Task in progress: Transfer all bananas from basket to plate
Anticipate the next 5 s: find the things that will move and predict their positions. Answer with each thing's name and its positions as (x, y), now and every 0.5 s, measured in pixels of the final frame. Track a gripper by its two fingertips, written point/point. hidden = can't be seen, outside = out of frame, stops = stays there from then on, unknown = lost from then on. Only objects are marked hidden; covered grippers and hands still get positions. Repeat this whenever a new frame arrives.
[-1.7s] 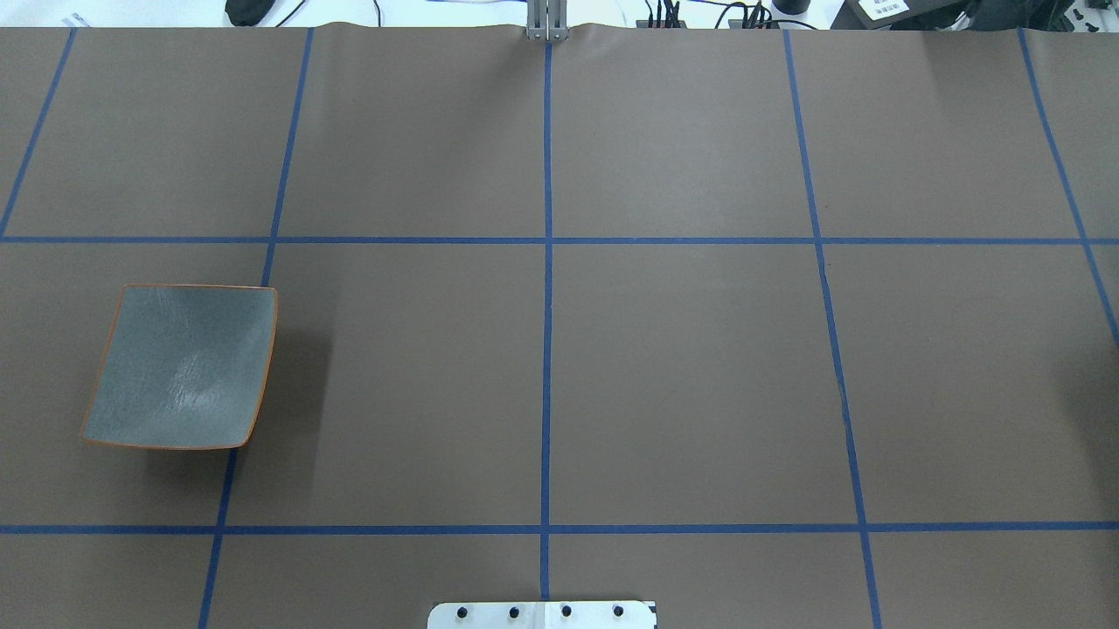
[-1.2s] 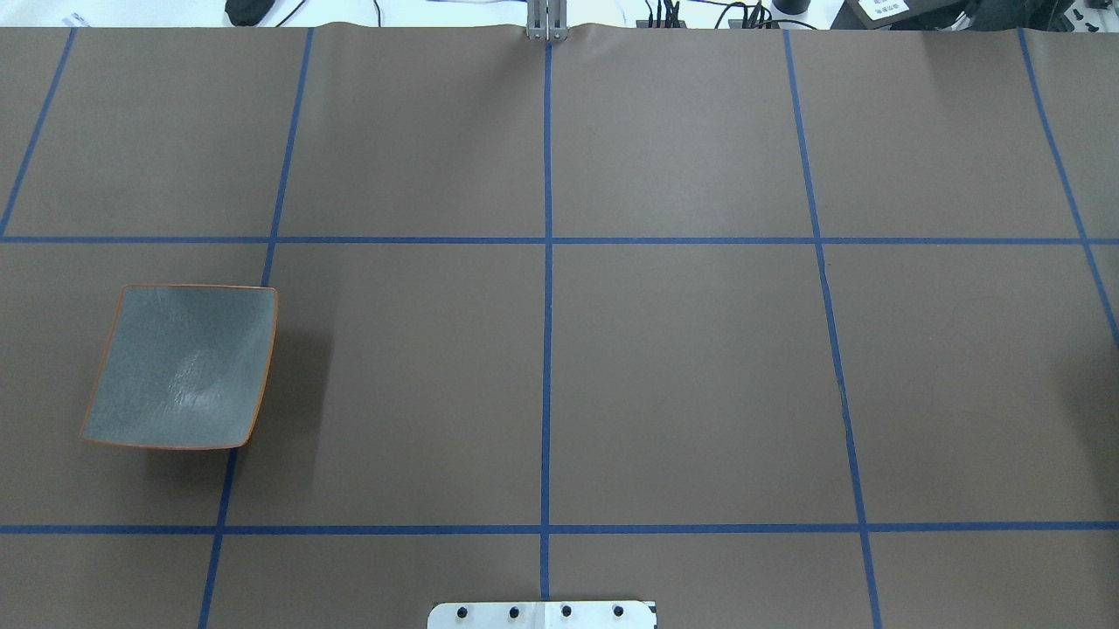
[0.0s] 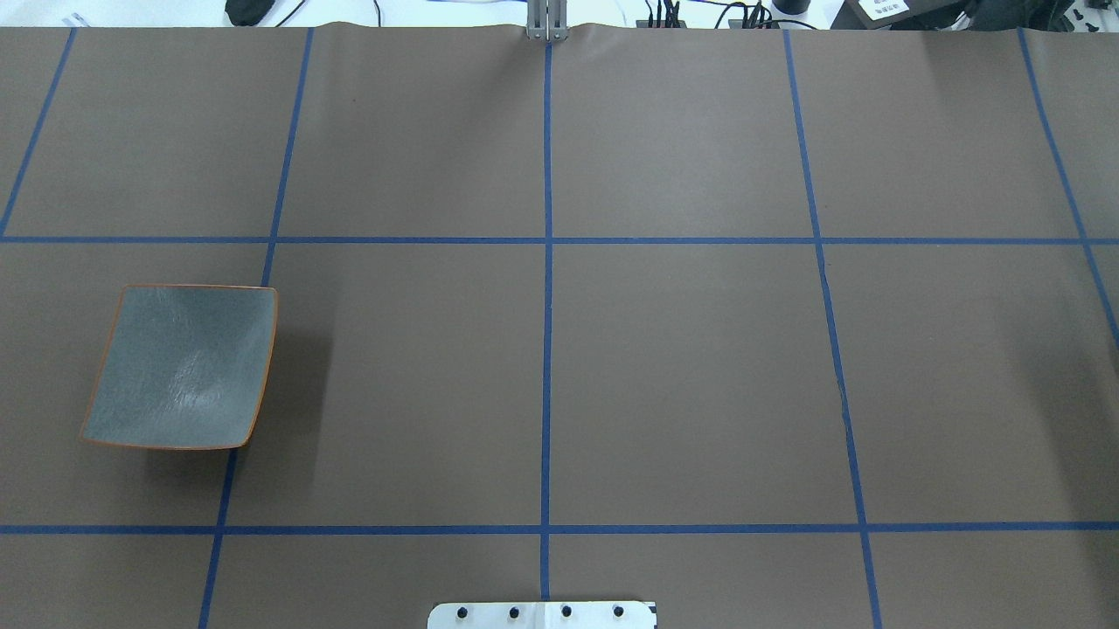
dark yellow banana: hidden hidden (917, 119) (755, 187) (645, 234) (616, 256) (599, 275) (598, 280) (598, 281) (600, 281) (589, 272)
robot's left gripper: outside outside (76, 88)/(140, 75) (283, 110)/(330, 74) (429, 159)/(466, 115) (515, 220)/(554, 177) (550, 250)/(591, 211) (568, 273)/(611, 236) (586, 282)/(623, 253) (602, 285)/(623, 268) (599, 286)/(620, 270)
robot's right gripper: outside (1086, 166)/outside (887, 203)/(923, 199) (703, 274)/(737, 272) (621, 305)/(654, 306) (598, 327)/(631, 327) (588, 342)/(621, 341) (587, 345)/(620, 344) (587, 345)/(620, 343) (584, 345)/(625, 344) (573, 332)/(648, 335)

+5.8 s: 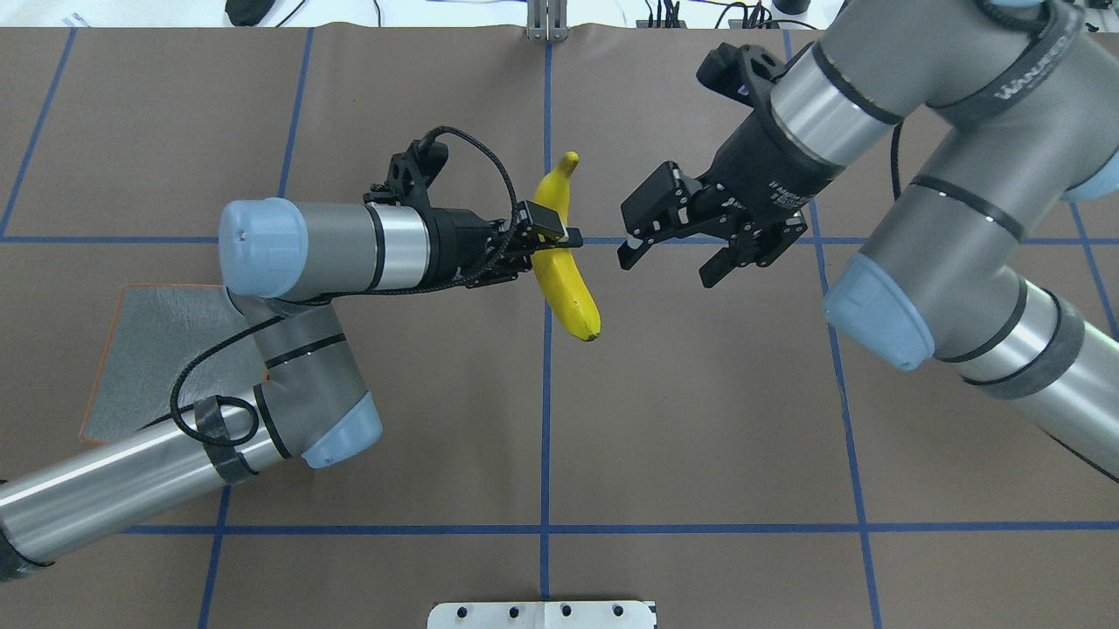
dark yellow banana: (559, 250) (357, 254) (208, 274) (157, 325) (165, 343) (183, 367) (194, 360) stops
robot's left gripper: (515, 236)/(534, 219) (349, 225)/(368, 211) (205, 283)/(223, 273) (170, 325)/(189, 315) (174, 345)/(199, 333) (134, 317)/(175, 296) (76, 204)/(116, 172) outside/(13, 82) outside outside/(8, 93) outside/(19, 118)
robot's right gripper: (664, 235)/(737, 256) (720, 192)/(791, 211) (758, 197)/(828, 209) (768, 204)/(838, 215) (770, 206)/(840, 217) (794, 191)/(864, 201) (939, 177)/(1010, 171) (1103, 211)/outside outside outside outside

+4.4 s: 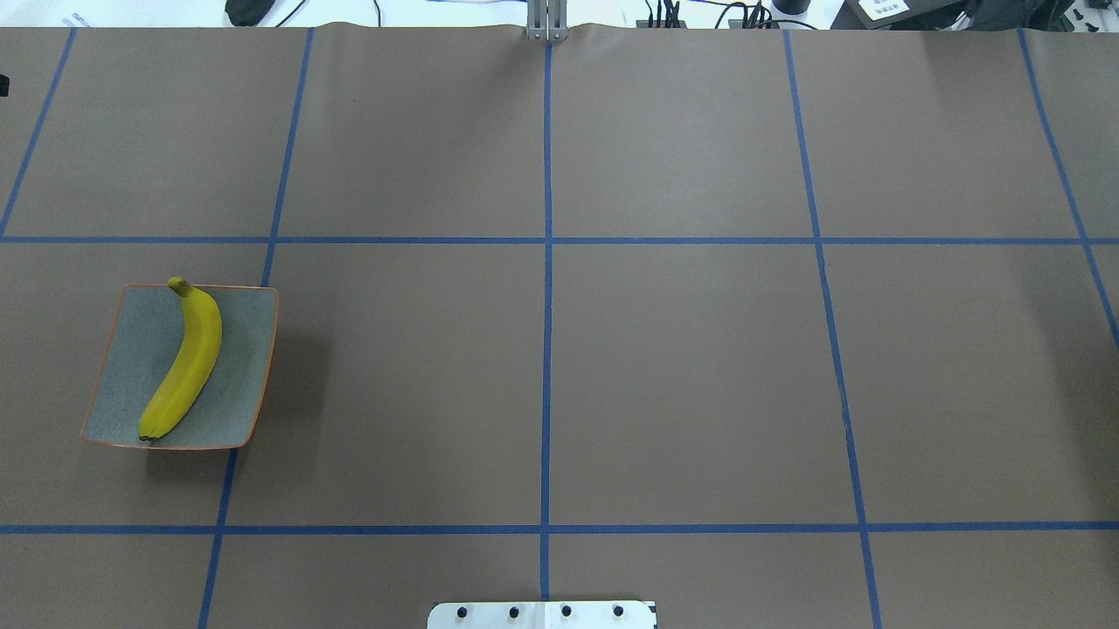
robot's left gripper: outside/(5, 89) outside/(22, 115) outside outside stops

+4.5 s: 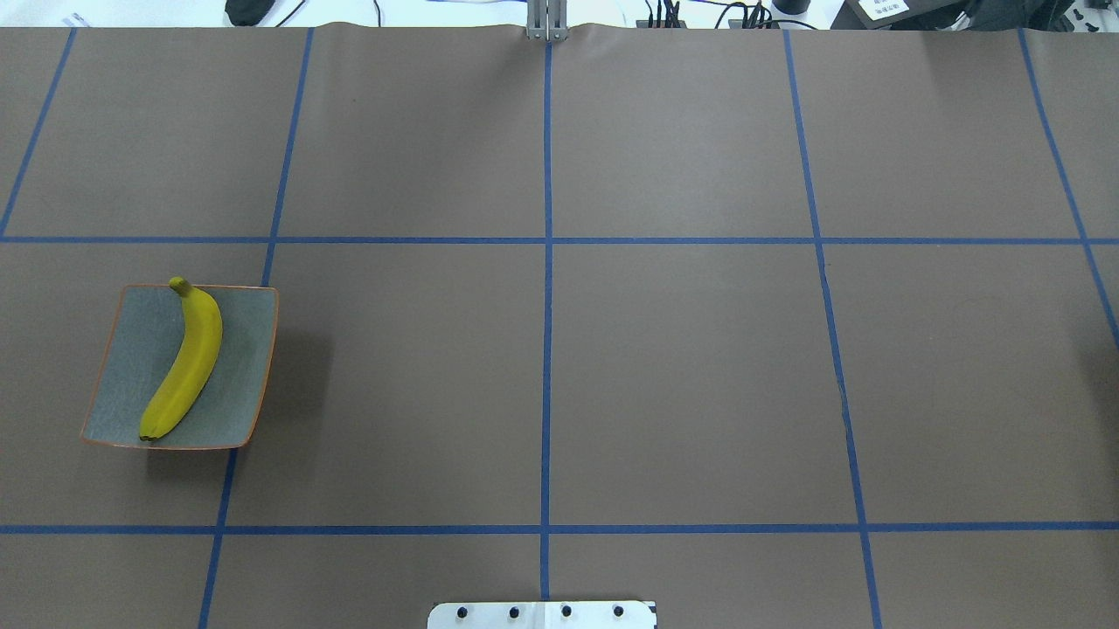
bright yellow banana: hidden hidden hidden hidden hidden hidden hidden hidden hidden (1112, 213) (991, 232)
robot's left gripper: outside outside outside outside outside outside outside outside outside outside (33, 92)/(95, 85)
robot's right gripper: outside outside outside outside outside outside outside outside outside outside (949, 143)/(978, 148)

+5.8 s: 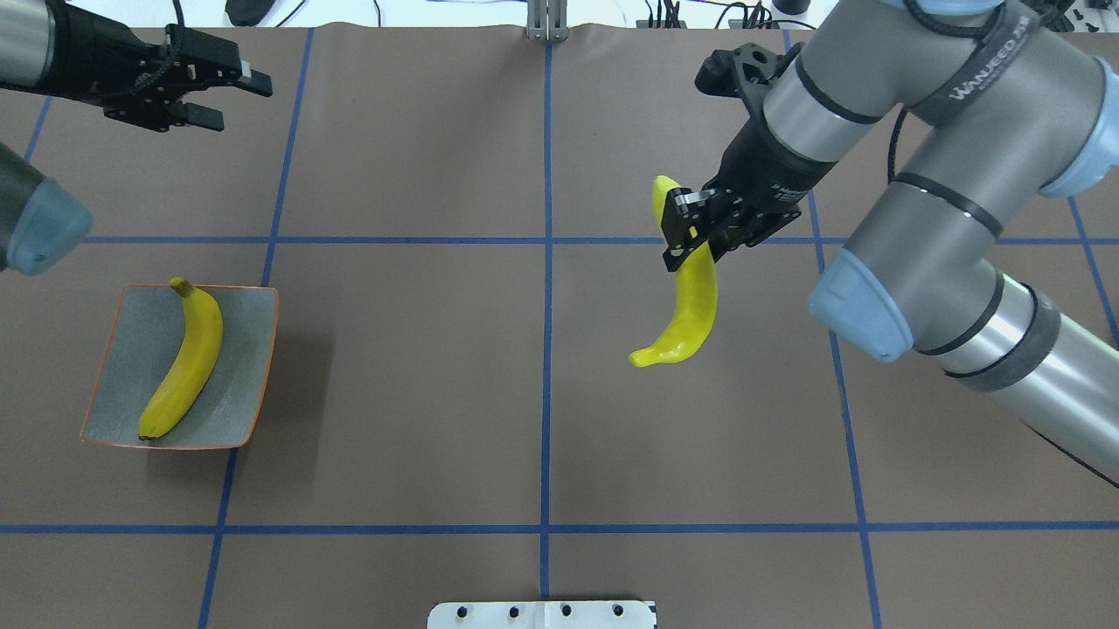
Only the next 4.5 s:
bright yellow banana: (687, 280) (622, 320) (578, 341) stops
robot's left gripper: (223, 121)/(268, 91) (312, 152)/(353, 122) (391, 194)/(424, 152) (450, 229)/(476, 176) (501, 260)/(528, 208) (533, 284)/(562, 233) (549, 300)/(576, 255) (560, 299)/(584, 260) (565, 296)/(584, 264) (568, 293)/(583, 268)
robot's right gripper: (670, 266)/(699, 264) (580, 316)/(610, 310) (558, 326)/(587, 317) stops

